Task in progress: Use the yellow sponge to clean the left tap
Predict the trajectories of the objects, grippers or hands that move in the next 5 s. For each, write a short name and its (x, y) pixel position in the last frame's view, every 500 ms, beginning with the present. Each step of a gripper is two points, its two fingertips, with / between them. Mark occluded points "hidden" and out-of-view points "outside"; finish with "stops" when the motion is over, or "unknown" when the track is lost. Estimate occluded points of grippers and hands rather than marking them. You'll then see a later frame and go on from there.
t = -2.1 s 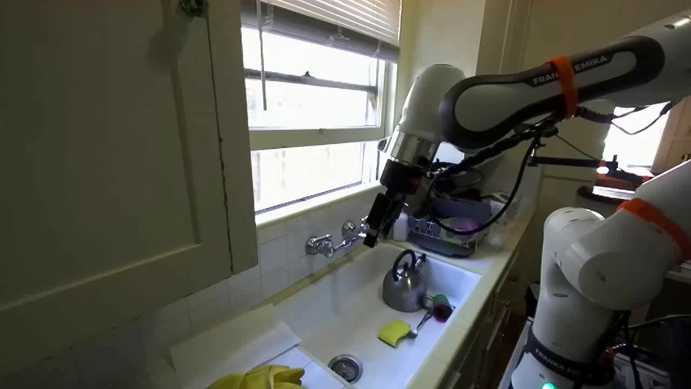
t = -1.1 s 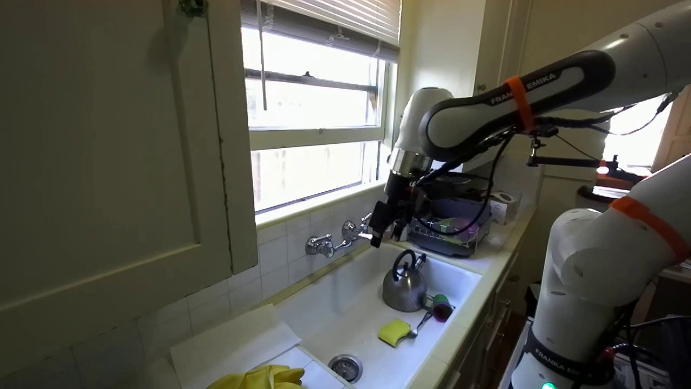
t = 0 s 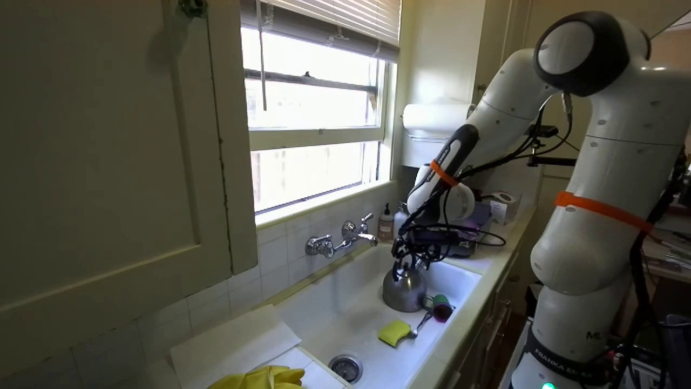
gripper: (425, 269)/(399, 268) (433, 292)/(407, 288) (433, 293)/(407, 289) (423, 292)/(398, 289) (415, 302)/(391, 301) (414, 313)/(391, 313) (409, 321)/(387, 322) (401, 327)/(385, 327) (394, 327)/(391, 327) (392, 326)/(391, 326) (398, 320)/(384, 321)

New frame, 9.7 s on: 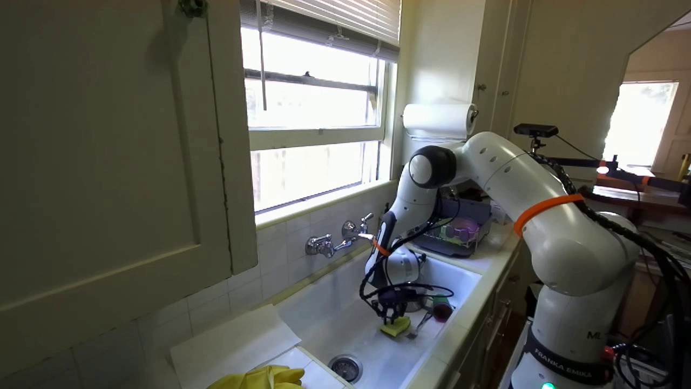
gripper: (391, 324)/(385, 325) (387, 324)/(386, 324) (398, 322)/(388, 322) (412, 323)/(390, 321) (417, 324)/(394, 323) (414, 329)/(390, 328) (409, 331)/(393, 329) (397, 331)/(394, 330) (388, 326)/(388, 326) (390, 318)/(390, 318) (401, 316)/(391, 314)

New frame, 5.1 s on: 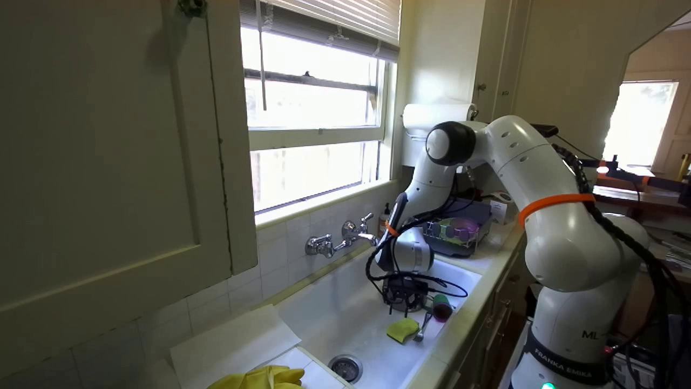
yellow sponge: (403, 330) (403, 330) (403, 330) (403, 330) (403, 329) (405, 327) (408, 319) (409, 303) (410, 287) (410, 273) (404, 254)
gripper: (405, 316)/(391, 314) (416, 318)/(393, 317) (411, 320)/(388, 321) (409, 325)/(390, 328) (402, 324)/(395, 325) (399, 323)/(398, 324) (403, 313)/(402, 313) (405, 297)/(404, 297) (406, 280)/(405, 280) (408, 270)/(408, 270) (405, 252)/(404, 252)

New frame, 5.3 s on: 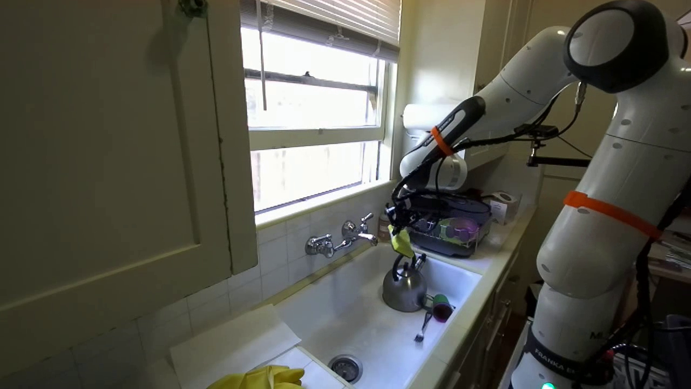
yellow sponge: (401, 241) (388, 224) (380, 218) (377, 219) (362, 222) (347, 225) (336, 228) (329, 232) (322, 236) stops
gripper: (395, 235)/(394, 235) (382, 217)/(381, 217) (375, 213)/(374, 213) (373, 212)/(373, 212) (355, 215)/(355, 215) (339, 220)/(339, 220) (330, 224)/(330, 224) (324, 228)/(324, 228) (315, 233)/(315, 234) (317, 233)/(317, 234) (323, 233)/(323, 233)

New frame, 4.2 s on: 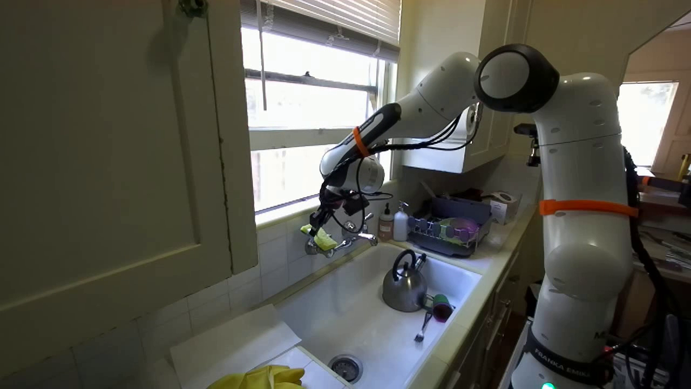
gripper: (313, 235)/(313, 235) (323, 232)/(322, 232) (319, 234)/(319, 234) (313, 237)/(312, 237) (322, 234)/(322, 235) (313, 239)/(312, 239) (312, 239)/(312, 239) (323, 234)/(323, 235) (313, 239)/(313, 239) (312, 239)/(312, 240) (327, 234)/(327, 234)

